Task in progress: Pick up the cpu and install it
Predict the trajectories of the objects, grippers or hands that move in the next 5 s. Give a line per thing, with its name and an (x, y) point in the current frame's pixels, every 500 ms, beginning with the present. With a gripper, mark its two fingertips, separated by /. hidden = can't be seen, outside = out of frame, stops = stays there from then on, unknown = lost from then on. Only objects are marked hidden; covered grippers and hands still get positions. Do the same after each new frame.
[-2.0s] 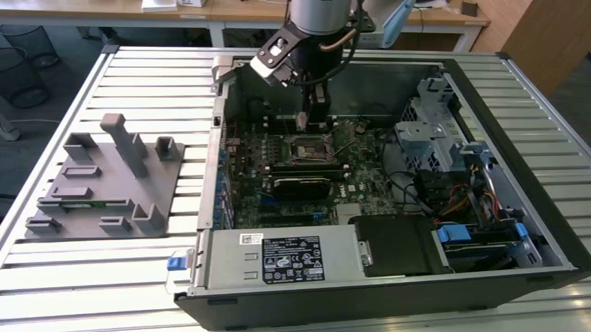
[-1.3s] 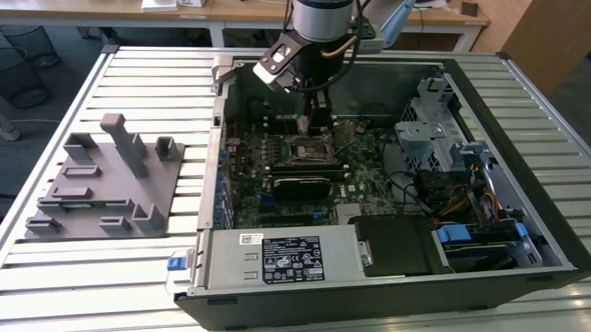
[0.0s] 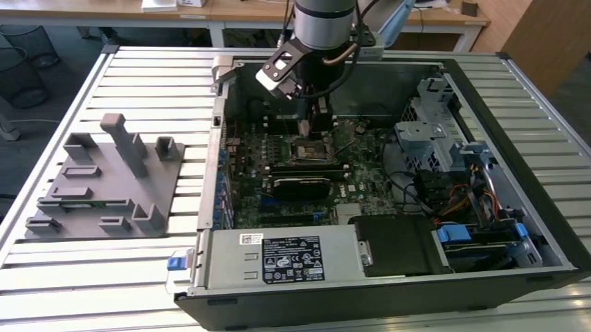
square silver CPU: (317, 133) (317, 133) (316, 134) (316, 136) (315, 138) (314, 140) (313, 141) (312, 143) stops
gripper: (313, 143)/(310, 126) (313, 143)/(310, 127) (313, 144)/(310, 128) (312, 147)/(309, 130) (312, 150)/(309, 134) (312, 153)/(309, 136) (311, 154)/(309, 138) (311, 157)/(308, 140) stops

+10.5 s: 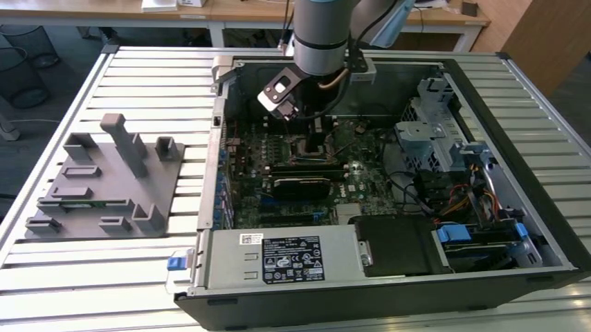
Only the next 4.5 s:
gripper: (310, 155)/(308, 140) (310, 151)/(309, 144) (309, 147)/(309, 147) (309, 146)/(309, 146) stops

